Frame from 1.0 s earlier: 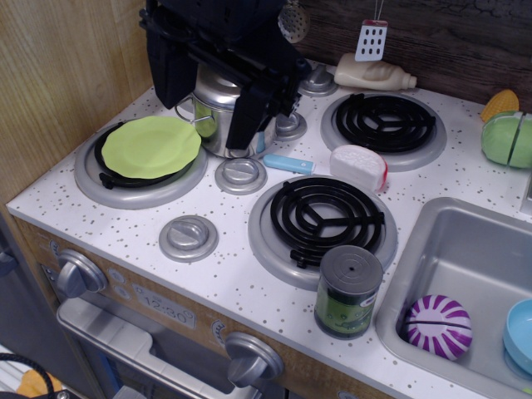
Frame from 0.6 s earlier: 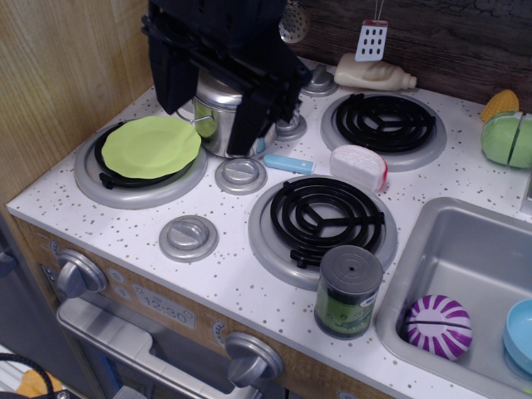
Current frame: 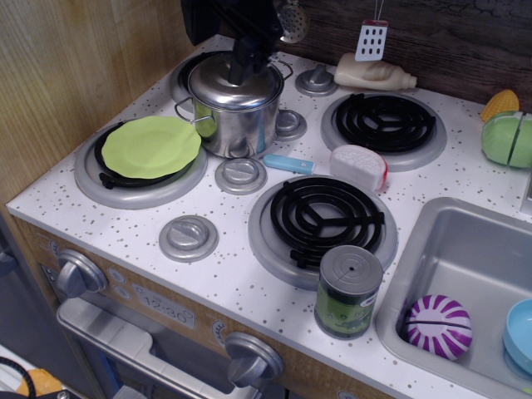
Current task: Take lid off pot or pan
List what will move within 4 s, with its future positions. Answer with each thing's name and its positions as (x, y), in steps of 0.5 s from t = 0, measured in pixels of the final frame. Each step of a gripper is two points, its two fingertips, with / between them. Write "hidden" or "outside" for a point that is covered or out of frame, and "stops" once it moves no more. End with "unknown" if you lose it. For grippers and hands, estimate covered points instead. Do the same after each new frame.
steel pot lid: (235, 80) (235, 80) (235, 80) (234, 80) (226, 78) (234, 59) (279, 132) (295, 162) (310, 192)
black robot gripper: (195, 43)/(236, 84) (213, 38)/(244, 75) (228, 40)/(253, 73) (226, 50)/(246, 79) (227, 65)/(235, 75) (235, 43)/(245, 53) (278, 110)/(290, 119) (289, 140)/(303, 150) (300, 171)/(315, 181)

